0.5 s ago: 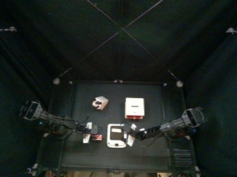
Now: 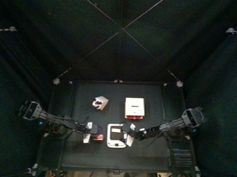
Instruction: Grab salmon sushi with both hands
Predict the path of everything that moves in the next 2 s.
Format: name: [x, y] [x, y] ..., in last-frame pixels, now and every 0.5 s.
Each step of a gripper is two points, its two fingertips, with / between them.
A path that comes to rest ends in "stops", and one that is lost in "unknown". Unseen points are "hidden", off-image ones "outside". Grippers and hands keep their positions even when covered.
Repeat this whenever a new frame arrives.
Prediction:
salmon sushi: [98, 137] [102, 137] [105, 136] stops
left gripper: [98, 140]/[99, 134] [101, 139]/[102, 134] [104, 138]/[104, 133] stops
right gripper: [120, 140]/[122, 130] [115, 140]/[118, 131] [110, 141]/[112, 131] [109, 141]/[111, 131] [108, 140]/[110, 131]

